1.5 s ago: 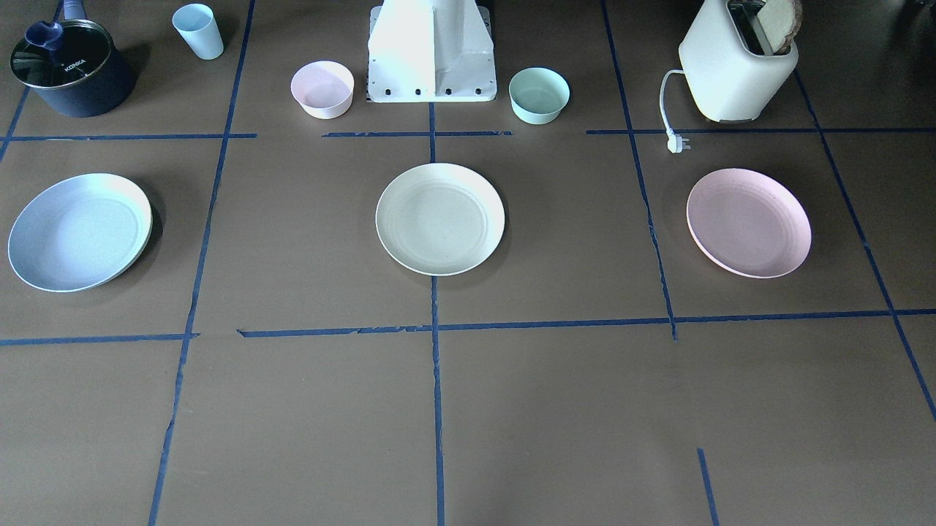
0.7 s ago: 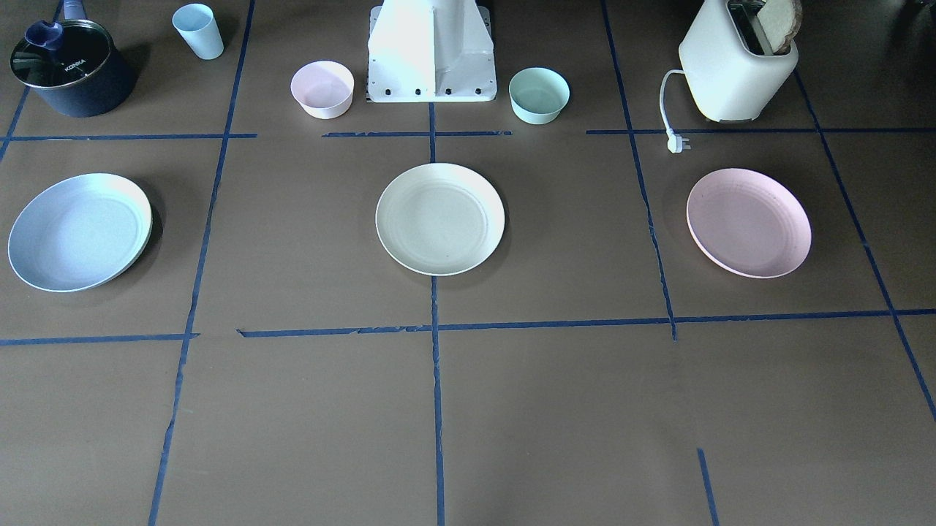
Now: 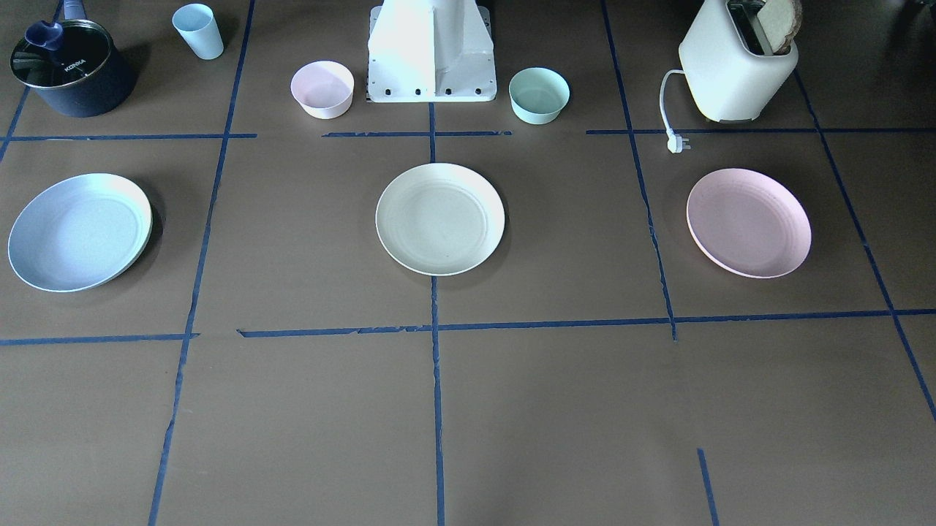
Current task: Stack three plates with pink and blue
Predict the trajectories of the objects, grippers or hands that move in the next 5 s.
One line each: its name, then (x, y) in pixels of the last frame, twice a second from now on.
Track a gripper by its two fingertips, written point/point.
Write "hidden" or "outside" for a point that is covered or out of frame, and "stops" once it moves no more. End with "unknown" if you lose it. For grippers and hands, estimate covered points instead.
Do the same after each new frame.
pink plate: (749, 224) (749, 224) (749, 224) (747, 224) (745, 224) (717, 221) (608, 211) (498, 201) (437, 199) (438, 207) (440, 215)
robot's left gripper: outside (934, 180)/(886, 173) (873, 208)/(830, 204) (829, 221)/(788, 218) (807, 227)/(778, 224) (777, 229)/(775, 229) (649, 230)/(647, 229) (507, 210)/(505, 209) (498, 209)/(495, 208) (533, 223)/(493, 209) (544, 224)/(500, 209)

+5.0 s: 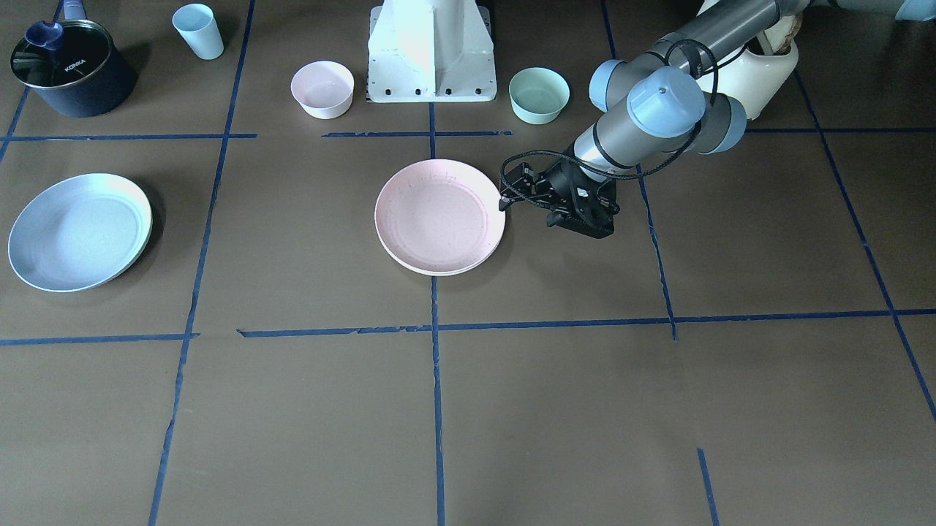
light blue plate: (79, 232) (79, 232) (103, 232) (180, 232) (256, 231) (332, 219) (408, 207) (441, 205) (441, 210) stops
robot's left gripper: (544, 223)/(500, 208) (544, 220)/(500, 205) (545, 219)/(500, 204) (544, 215)/(499, 201) (551, 211)/(507, 196) (566, 221)/(520, 207) (571, 225)/(526, 211) (571, 225)/(526, 211) (587, 231)/(541, 218) (704, 260)/(655, 249) (890, 263)/(828, 248)
robot's right gripper: outside (46, 243)/(7, 250) (47, 246)/(15, 250) (58, 253)/(55, 253) (204, 250)/(202, 251) (327, 230)/(325, 231) (379, 215)/(377, 216) (385, 218)/(383, 219) (372, 223)/(338, 230) (218, 254)/(169, 260) (32, 257)/outside

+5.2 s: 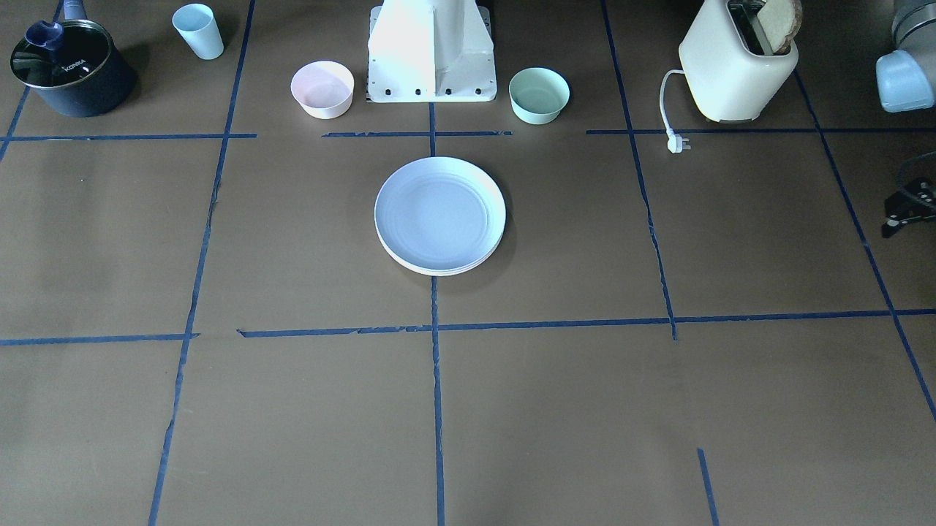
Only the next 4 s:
robot's left gripper: outside/(887, 234) outside outside outside outside outside outside outside outside

